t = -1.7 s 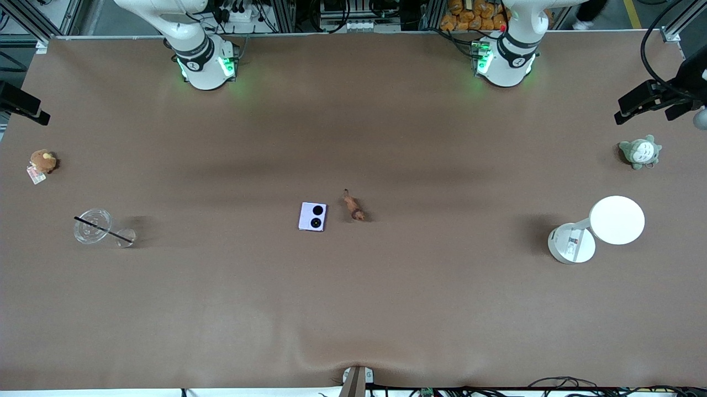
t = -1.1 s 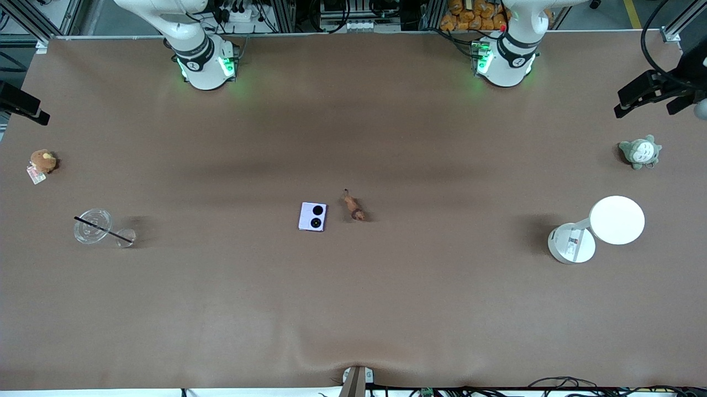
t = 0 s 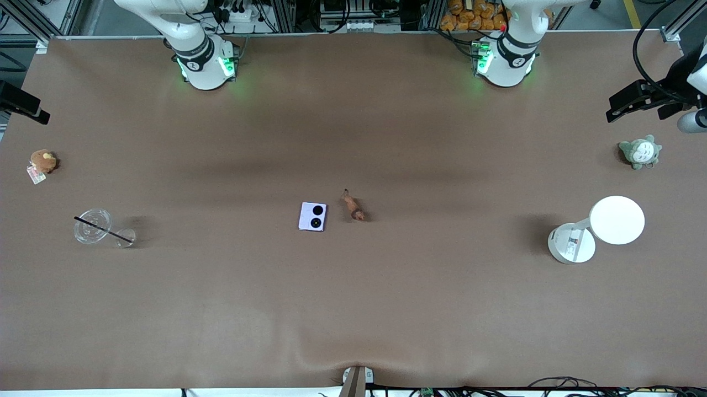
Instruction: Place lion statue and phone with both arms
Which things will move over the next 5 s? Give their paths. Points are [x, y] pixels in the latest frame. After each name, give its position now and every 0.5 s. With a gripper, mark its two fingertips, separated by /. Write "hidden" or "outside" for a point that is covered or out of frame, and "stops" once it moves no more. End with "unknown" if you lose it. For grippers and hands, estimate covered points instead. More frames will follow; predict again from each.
robot's left gripper: [610, 120]/[658, 116] [612, 119]/[661, 115] [612, 119]/[661, 115] [610, 119]/[659, 115] [603, 122]/[652, 119] [601, 123]/[651, 120] [596, 127]/[645, 124] [549, 160]/[593, 160] [467, 194]/[505, 195] [397, 213]/[429, 203] [355, 214]/[384, 201]
robot's right gripper: outside/[46, 119] [3, 118]/[49, 122] [5, 120]/[52, 124] [7, 119]/[53, 122] [10, 120]/[56, 123] [10, 120]/[56, 123] [11, 120]/[57, 123] [14, 122]/[59, 126] [20, 128]/[65, 130] [23, 133]/[67, 136] [47, 145]/[86, 146]

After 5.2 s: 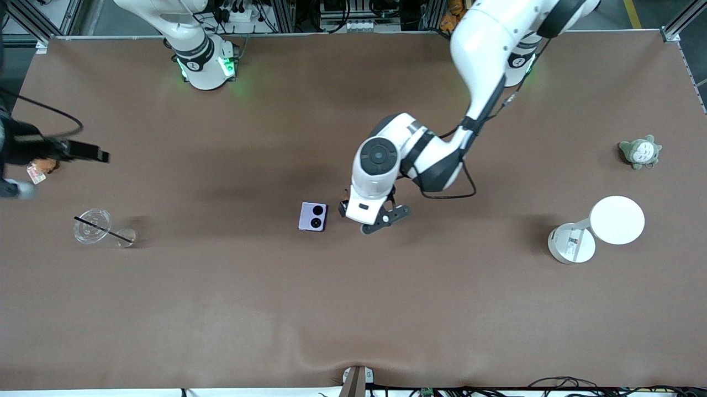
brown lion statue: hidden hidden hidden hidden hidden [455, 259] [474, 260] [495, 260] [507, 259] [510, 258] [520, 258]
lavender flip phone: [313, 216] [313, 216] [313, 216] [313, 216] [313, 216] [313, 216] [313, 216] [313, 216] [294, 218] [256, 223] [197, 227]
robot's left gripper: [351, 213]/[378, 200] [339, 212]/[365, 199] [341, 210]/[367, 198] [350, 212]/[364, 206] [381, 243]/[391, 237] [459, 272]/[470, 266] [473, 271]/[484, 266] [496, 266]/[508, 264] [503, 263]/[515, 262] [509, 262]/[521, 262] [519, 263]/[531, 263]
robot's right gripper: [75, 159]/[110, 159] [145, 197]/[177, 195] [174, 209]/[206, 206] [205, 221]/[236, 220] [263, 227]/[293, 227] [293, 218]/[322, 219] [299, 213]/[326, 217] [297, 211]/[324, 215] [297, 212]/[324, 215] [277, 217]/[302, 222] [179, 225]/[206, 228]

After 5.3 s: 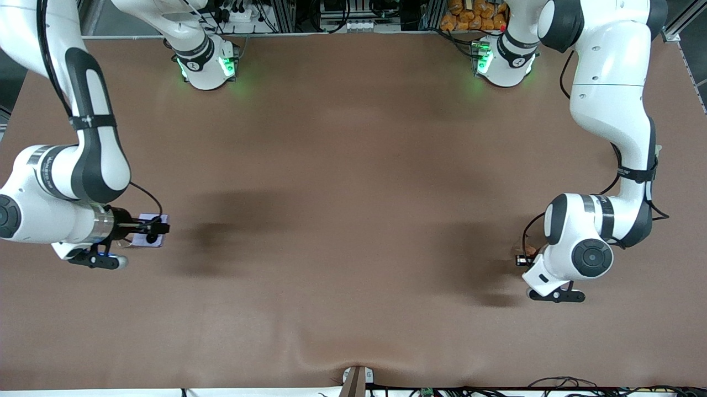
lavender flip phone: [150, 230] [162, 227] [164, 227] stops
robot's left gripper: [527, 263]/[539, 263] [528, 265]/[542, 265] [524, 278]/[559, 279] [542, 277]/[581, 277] [551, 260]/[591, 260] [571, 229]/[612, 226] [586, 199]/[631, 196] [593, 165]/[639, 162] [611, 152]/[659, 148] [601, 129]/[647, 125] [603, 115]/[651, 111]
robot's right gripper: [142, 225]/[167, 228] [152, 223]/[177, 226] [152, 220]/[176, 222] [153, 221]/[177, 224] [151, 222]/[178, 225] [150, 225]/[177, 228] [127, 238]/[157, 240] [72, 217]/[110, 219] [8, 139]/[54, 140] [18, 122]/[61, 128] [20, 124]/[66, 130]

